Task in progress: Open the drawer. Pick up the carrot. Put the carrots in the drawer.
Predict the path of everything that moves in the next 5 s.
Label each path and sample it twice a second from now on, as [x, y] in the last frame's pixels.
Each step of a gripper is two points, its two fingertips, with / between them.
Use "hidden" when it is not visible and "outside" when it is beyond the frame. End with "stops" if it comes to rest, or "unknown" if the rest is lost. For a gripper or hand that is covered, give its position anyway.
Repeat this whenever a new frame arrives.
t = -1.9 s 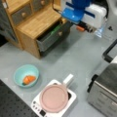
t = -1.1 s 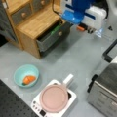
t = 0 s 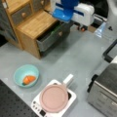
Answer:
wide gray drawer: [52, 33] [52, 33] [52, 33] [52, 33] [52, 33] [52, 33] [52, 33] [52, 33] [54, 34] [54, 34] [54, 34]
robot gripper: [79, 30]/[66, 23] [73, 29]/[60, 22] [71, 32]/[58, 25] [67, 35]/[55, 28] [65, 38]/[53, 31] [65, 41]/[53, 34] [66, 44]/[54, 37] [67, 45]/[55, 37] [69, 44]/[57, 37] [70, 45]/[58, 38] [70, 46]/[58, 39]

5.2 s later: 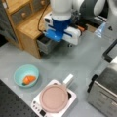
wide gray drawer: [54, 34] [54, 34] [54, 34] [54, 34] [54, 34] [54, 34] [54, 34] [54, 34] [55, 34] [55, 35] [57, 35]
robot gripper: [70, 46]/[58, 39] [70, 46]/[58, 39] [70, 46]/[58, 39] [70, 46]/[58, 39] [70, 46]/[58, 39] [70, 46]/[58, 39] [70, 46]/[58, 39] [70, 46]/[58, 39] [70, 46]/[58, 39] [71, 47]/[59, 40] [72, 49]/[61, 41]

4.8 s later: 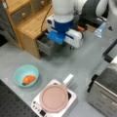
wide gray drawer: [57, 35] [57, 35] [57, 35] [57, 36] [59, 36] [60, 37] stops
robot gripper: [72, 49]/[61, 41] [72, 49]/[61, 41] [72, 49]/[61, 41] [73, 50]/[62, 42] [75, 52]/[64, 43] [76, 53]/[65, 44] [74, 51]/[63, 42] [70, 44]/[59, 36] [69, 40]/[58, 31] [67, 43]/[55, 34] [59, 48]/[47, 40]

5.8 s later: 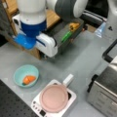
robot gripper: [46, 57]/[34, 49] [32, 60]/[21, 51] [25, 62]/[14, 53] [26, 67]/[16, 58] [29, 72]/[18, 64] [31, 75]/[20, 67] [32, 78]/[21, 70] [32, 80]/[22, 72] [32, 81]/[22, 73] [32, 82]/[22, 74] [32, 83]/[22, 76]

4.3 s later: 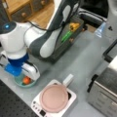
orange toy carrot: [28, 80] [27, 80] [27, 80] [28, 81] [29, 81] [30, 81] [30, 74] [30, 66] [31, 58] [36, 53] [40, 49]
robot gripper: [32, 82]/[22, 74] [32, 83]/[22, 76] [32, 83]/[23, 76] [32, 83]/[25, 77] [33, 83]/[26, 79] [33, 83]/[27, 78] [34, 76]/[27, 72] [34, 68]/[27, 63] [36, 60]/[28, 56] [41, 54]/[32, 51] [45, 49]/[37, 46]

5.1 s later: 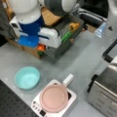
orange toy carrot: [41, 48] [53, 39] [61, 33] [58, 31] [55, 33] [53, 35] [52, 38] [53, 41] [54, 42] [56, 42] [57, 43]
robot gripper: [46, 48]/[38, 45] [58, 38]/[49, 37] [65, 31]/[57, 32] [62, 30]/[54, 32] [59, 31]/[51, 34] [57, 33]/[49, 36] [56, 36]/[49, 39] [56, 39]/[49, 42] [58, 39]/[50, 43] [61, 39]/[51, 44] [62, 39]/[51, 46]

